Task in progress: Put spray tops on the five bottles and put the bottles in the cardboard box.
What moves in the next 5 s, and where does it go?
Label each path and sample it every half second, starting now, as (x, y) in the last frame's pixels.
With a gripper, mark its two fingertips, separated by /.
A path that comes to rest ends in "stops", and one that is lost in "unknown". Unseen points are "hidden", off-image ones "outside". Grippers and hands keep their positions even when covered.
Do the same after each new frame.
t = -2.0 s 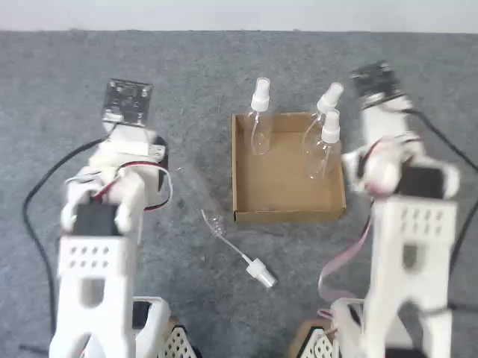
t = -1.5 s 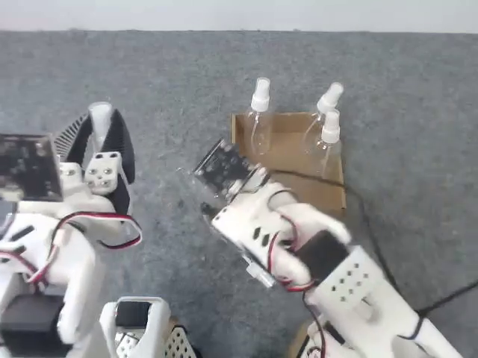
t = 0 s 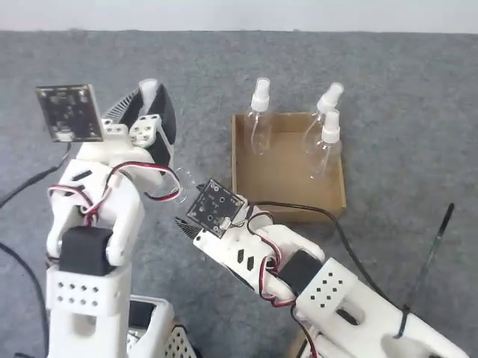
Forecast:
clear plastic bottle: (195, 202) (201, 199) (207, 195) (207, 195) (207, 198) (223, 181) (225, 155) (223, 151) (234, 156) (246, 156) (253, 157)
white spray top with tube: (152, 113) (171, 139) (191, 164) (194, 168) (194, 171) (212, 154) (212, 125) (212, 121) (225, 130) (240, 131) (250, 133)
left gripper: (140, 87)/(161, 84) (159, 113)/(181, 111) (178, 138)/(202, 139) (143, 114)/(171, 115) (152, 121)/(178, 123) (149, 142)/(174, 143) (161, 159)/(201, 168) (176, 165)/(223, 182) (177, 163)/(225, 179) (167, 162)/(206, 173) (152, 160)/(176, 166)
right gripper: (175, 217)/(197, 186) (179, 206)/(204, 176) (184, 195)/(211, 167) (183, 194)/(211, 167) (184, 196)/(211, 169) (199, 177)/(229, 153) (198, 150)/(231, 128) (196, 145)/(231, 123) (205, 149)/(242, 129) (218, 148)/(255, 131) (230, 148)/(265, 135)

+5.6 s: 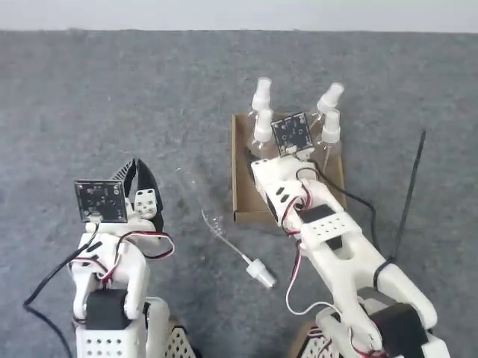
white spray top with tube: (263, 135) (263, 136) (262, 136) (263, 136) (264, 136) (267, 135) (267, 138) (267, 141) stops
right gripper: (245, 148)/(277, 139) (245, 148)/(277, 139) (244, 148)/(276, 139) (245, 148)/(277, 140) (246, 148)/(279, 140) (250, 147)/(282, 140) (246, 150)/(282, 141) (243, 152)/(282, 142) (249, 156)/(286, 144) (249, 178)/(283, 162) (234, 250)/(260, 226)

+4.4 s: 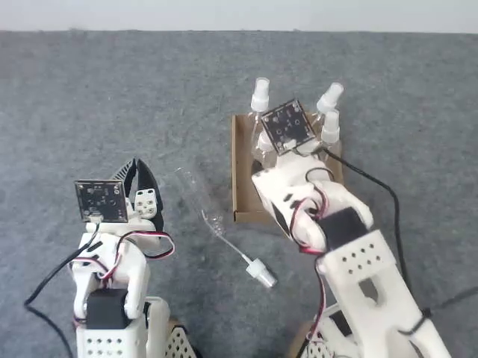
clear plastic bottle: (202, 197) (202, 197) (202, 197) (201, 197) (200, 198) (197, 200) (192, 196) (184, 176) (171, 153) (158, 130) (168, 114)
white spray top with tube: (245, 257) (245, 257) (245, 257) (244, 258) (243, 259) (238, 258) (225, 248) (211, 219) (200, 189) (197, 166) (230, 131)
left gripper: (134, 158)/(139, 158) (133, 158)/(137, 158) (133, 158)/(137, 158) (133, 158)/(137, 158) (133, 158)/(137, 158) (132, 158)/(137, 158) (129, 158)/(134, 158) (124, 159)/(129, 159) (106, 163)/(112, 162) (68, 168)/(73, 167) (62, 162)/(71, 160)
right gripper: (255, 160)/(291, 147) (232, 243)/(259, 218) (241, 270)/(265, 247) (245, 278)/(269, 257) (248, 279)/(267, 262) (250, 278)/(262, 265) (240, 267)/(250, 254) (223, 238)/(234, 226) (211, 209)/(223, 197) (206, 188)/(219, 176) (246, 163)/(260, 152)

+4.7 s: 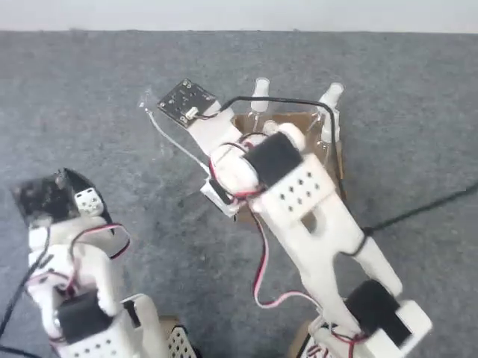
clear plastic bottle: hidden (264, 164) (264, 164) (264, 164) (264, 164) (264, 164) hidden (264, 164) (270, 164) (274, 163) (274, 163)
white spray top with tube: (267, 144) (267, 144) (267, 144) (267, 144) (267, 144) (267, 144) (267, 144) (267, 144) (272, 143) (276, 142) (276, 142)
clear plastic bottle: (158, 124) (174, 108) (172, 106) (171, 106) (167, 105) (136, 91) (105, 87) (102, 110) (99, 119) (98, 122) (147, 129)
white spray top with tube: (199, 163) (250, 109) (365, 131) (427, 148) (410, 151) (335, 164) (225, 174) (204, 185) (201, 197) (204, 202) (205, 203)
left gripper: (59, 169)/(64, 168) (65, 157)/(75, 155) (124, 120)/(153, 119) (142, 106)/(183, 104) (148, 108)/(185, 107) (121, 95)/(154, 93) (90, 92)/(125, 91) (86, 125)/(123, 126) (82, 139)/(119, 140) (80, 142)/(117, 144) (125, 147)/(163, 156)
right gripper: (210, 185)/(223, 173) (270, 148)/(285, 138) (372, 161)/(389, 155) (423, 175)/(439, 173) (409, 179)/(426, 175) (338, 191)/(354, 183) (232, 200)/(246, 189) (210, 209)/(223, 200) (202, 220)/(219, 210) (206, 220)/(227, 207) (278, 212)/(301, 200)

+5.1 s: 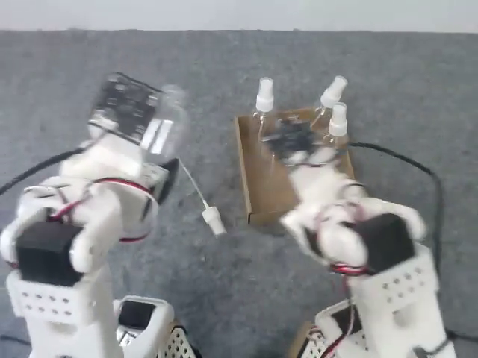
clear plastic bottle: (163, 131) (305, 200) (324, 222) (334, 232) (326, 240) (311, 259) (311, 259) (311, 259) (311, 259) (332, 256) hidden
left gripper: (140, 148)/(178, 159) (287, 199)/(302, 229) (309, 213)/(322, 242) (320, 224)/(331, 255) (320, 227)/(332, 265) (270, 179)/(294, 206) (173, 156)/(208, 171) (162, 156)/(198, 169) (146, 155)/(183, 164) (142, 154)/(180, 163) (141, 154)/(179, 162)
right gripper: (301, 210)/(324, 199) (412, 222)/(436, 222) (423, 226)/(447, 226) (423, 226)/(447, 226) (423, 226)/(447, 226) (388, 224)/(412, 225) (314, 232)/(338, 232) (288, 251)/(312, 244) (243, 275)/(265, 263) (254, 276)/(275, 263) (316, 255)/(339, 249)

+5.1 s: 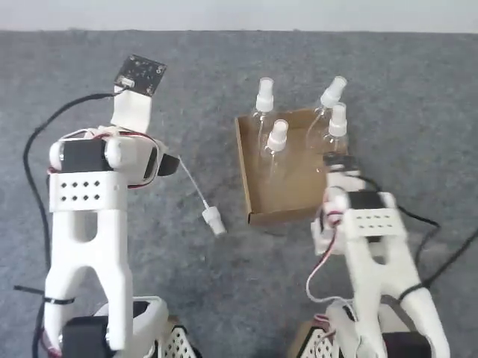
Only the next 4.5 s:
clear plastic bottle: hidden hidden (424, 255) (430, 255) (431, 252) (427, 242) (432, 243) stops
white spray top with tube: (205, 203) (205, 203) (205, 203) (205, 203) (205, 203) (205, 203) (205, 203) (194, 208) stops
left gripper: (141, 154)/(179, 162) (142, 157)/(180, 165) (147, 163)/(185, 173) (154, 172)/(190, 183) (160, 182)/(195, 193) (175, 189)/(208, 202) (186, 172)/(217, 185) (161, 176)/(188, 186) (176, 180)/(199, 193) (202, 206)/(217, 232)
right gripper: (331, 250)/(353, 246) (369, 241)/(392, 247) (402, 236)/(422, 254) (422, 241)/(440, 266) (416, 246)/(441, 264) (412, 250)/(442, 255) (418, 255)/(447, 255) stops

